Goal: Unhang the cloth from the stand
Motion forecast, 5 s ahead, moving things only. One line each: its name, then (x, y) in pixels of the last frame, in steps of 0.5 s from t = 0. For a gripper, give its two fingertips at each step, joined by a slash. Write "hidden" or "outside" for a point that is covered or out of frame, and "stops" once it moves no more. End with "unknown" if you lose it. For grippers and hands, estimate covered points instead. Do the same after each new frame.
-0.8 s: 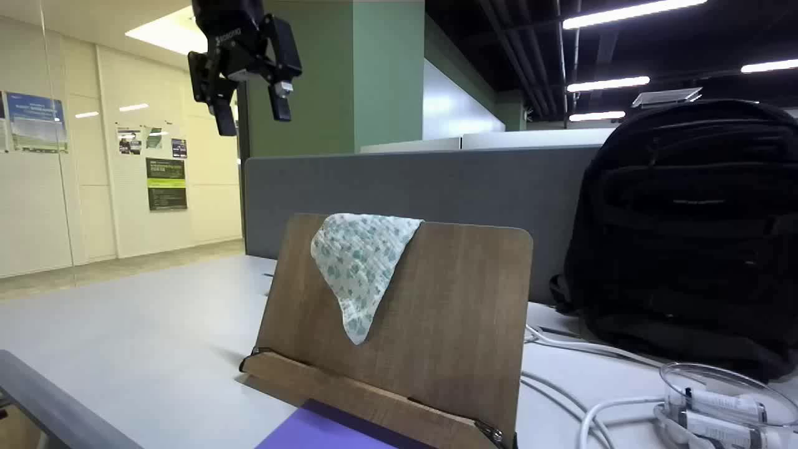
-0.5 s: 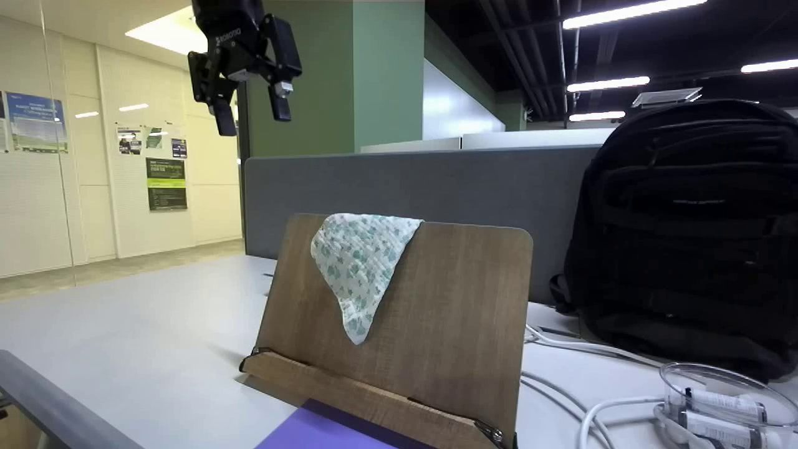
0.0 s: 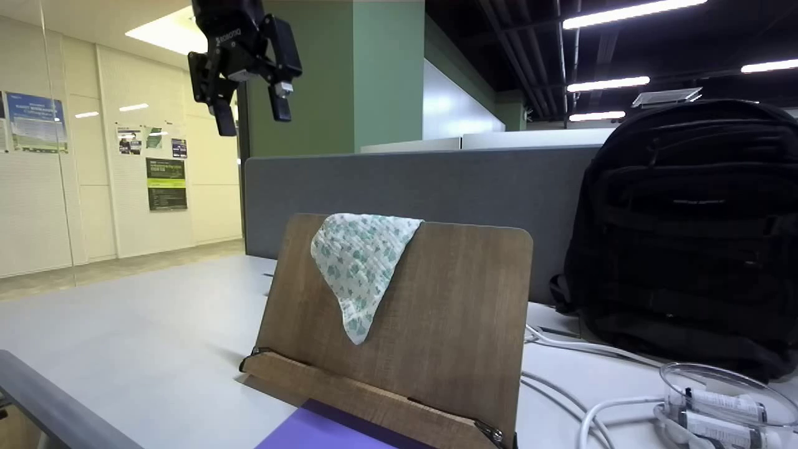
white cloth with green floral print: (362, 264) (362, 264) (362, 264) (362, 264) (362, 264) (362, 264) (362, 263) (351, 262) (333, 253) (297, 239) (257, 253)
gripper: (282, 120)/(231, 134) (315, 137)/(266, 148) (374, 176)/(316, 176) (400, 203)/(333, 196) (402, 215)/(334, 208) (428, 240)/(362, 237) (425, 246)/(366, 246) (397, 248)/(367, 247) (358, 235)/(356, 235) (311, 203)/(309, 203) (264, 230)/(262, 230)

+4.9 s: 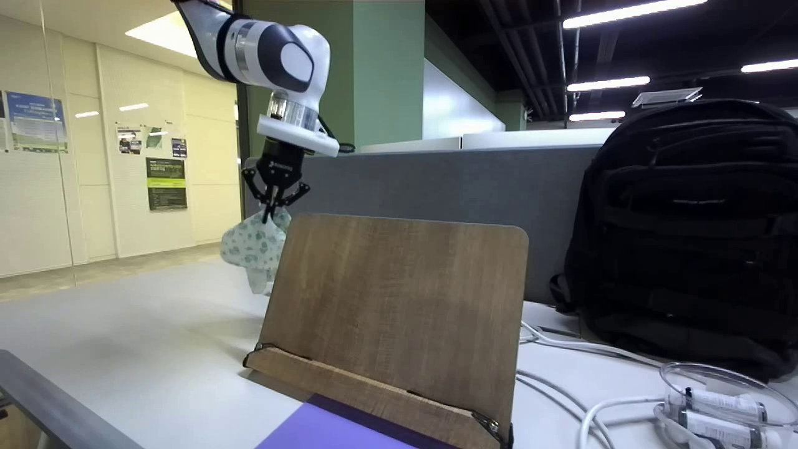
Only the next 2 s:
white cloth with green floral print: (258, 248) (247, 282) (239, 310) (239, 319) (239, 319)
gripper: (269, 224)/(267, 223) (245, 277)/(244, 277) (247, 284)/(245, 285) (258, 282)/(233, 283) (288, 264)/(244, 263)

